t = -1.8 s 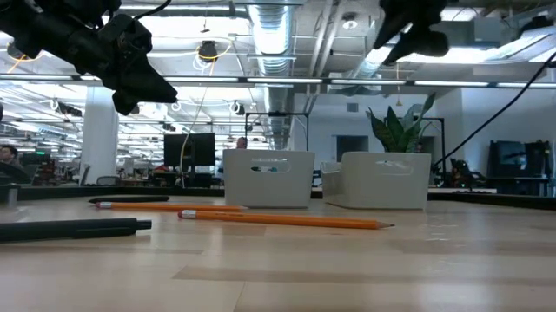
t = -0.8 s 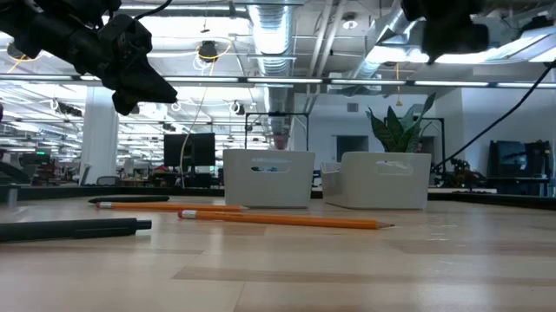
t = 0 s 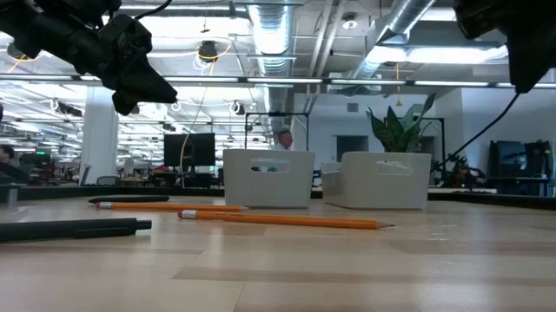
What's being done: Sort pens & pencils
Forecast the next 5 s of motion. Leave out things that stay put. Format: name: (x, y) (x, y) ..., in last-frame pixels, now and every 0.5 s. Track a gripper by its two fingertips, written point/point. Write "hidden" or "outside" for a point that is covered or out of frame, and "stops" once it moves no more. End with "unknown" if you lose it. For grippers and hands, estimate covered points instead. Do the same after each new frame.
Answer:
robot's right gripper: (515, 84)/(521, 93) (546, 64)/outside outside outside outside outside outside outside outside outside outside

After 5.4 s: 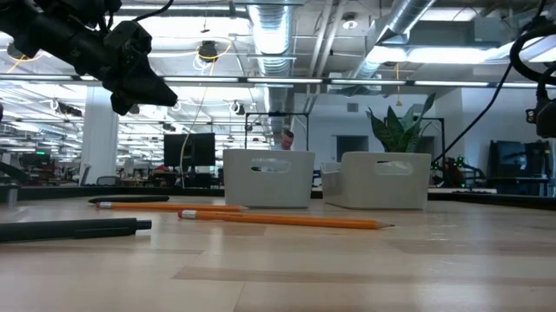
black pen: hidden hidden hidden (514, 159) (420, 123) (333, 90) (299, 105) (276, 132) (281, 150) (286, 159) (286, 159)
robot's left gripper: (175, 104)/(176, 100) (175, 105)/(177, 102) (175, 105)/(177, 102) (175, 105)/(177, 101) (175, 105)/(177, 101) (187, 79)/(188, 75) (189, 74)/(190, 69) (187, 80)/(188, 75) (186, 83)/(187, 78) stops
robot's right gripper: outside outside outside (509, 174)/(519, 177) (372, 111)/(378, 116) (304, 72)/(310, 78) (287, 72)/(293, 78) (268, 110)/(274, 115) (272, 140)/(278, 144) (280, 148)/(287, 152) (280, 148)/(287, 152)

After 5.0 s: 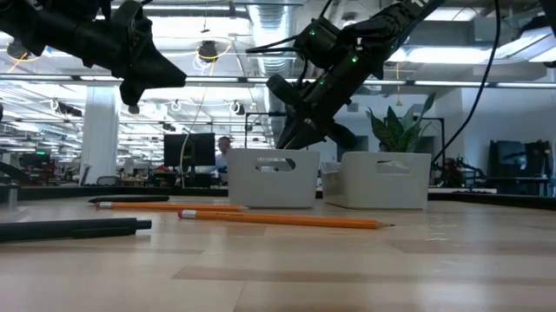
robot's left gripper: (185, 85)/(186, 80) (184, 88)/(184, 84) (184, 88)/(184, 84) (184, 88)/(185, 83) (186, 84)/(187, 77) (186, 83)/(187, 73) (155, 100)/(158, 91) (143, 123)/(150, 116) (126, 161)/(135, 157) (112, 184)/(122, 183) (125, 198)/(135, 197)
robot's right gripper: (280, 148)/(287, 152) (277, 145)/(289, 153) (282, 84)/(291, 95) (337, 55)/(344, 67) (376, 65)/(384, 75) (418, 64)/(423, 71) (439, 71)/(443, 80) (435, 75)/(440, 84) (431, 80)/(436, 88) (428, 88)/(433, 95) (428, 93)/(433, 99)

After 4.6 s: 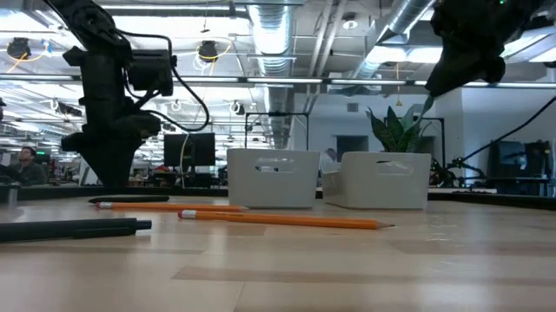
black pen: (129, 199) (129, 199) (129, 199) (128, 199) (128, 199) (134, 199) (129, 199) (129, 199) (128, 199) (132, 198) (158, 186)
robot's left gripper: (110, 188)/(121, 187) (126, 198)/(136, 196) (136, 196)/(146, 194) (119, 207)/(129, 207) (138, 198)/(146, 197) (138, 197)/(146, 197) (127, 208)/(135, 209) (129, 205)/(137, 206) (132, 205)/(136, 205) (133, 205)/(136, 205) (165, 188)/(168, 188)

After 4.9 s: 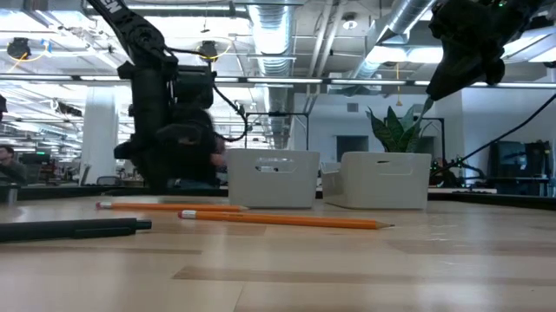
black pen: (154, 191) (177, 168) (217, 133) (253, 130) (263, 164) (266, 164) hidden hidden hidden hidden hidden
robot's left gripper: (156, 193)/(159, 193) (174, 171)/(177, 170) (214, 135)/(217, 133) (266, 126)/(269, 123) (270, 164)/(273, 161) (270, 166)/(273, 164) (270, 166)/(274, 163) (269, 167)/(273, 163) (287, 129)/(291, 125) (267, 64)/(270, 61) (210, 15)/(214, 12)

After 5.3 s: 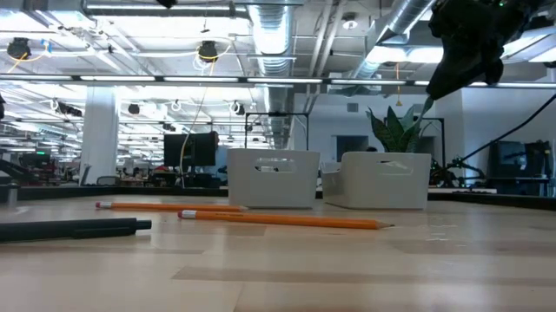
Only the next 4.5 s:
robot's left gripper: (169, 10)/(173, 7) (139, 70)/(141, 70) (133, 105)/(135, 104) (147, 102)/(146, 97) (156, 93)/(151, 83) (136, 127)/(127, 120) (120, 176)/(110, 176) (111, 201)/(98, 204) (118, 202)/(105, 200) (117, 207)/(103, 206)
robot's right gripper: (428, 92)/(433, 99) (421, 86)/(426, 94) stops

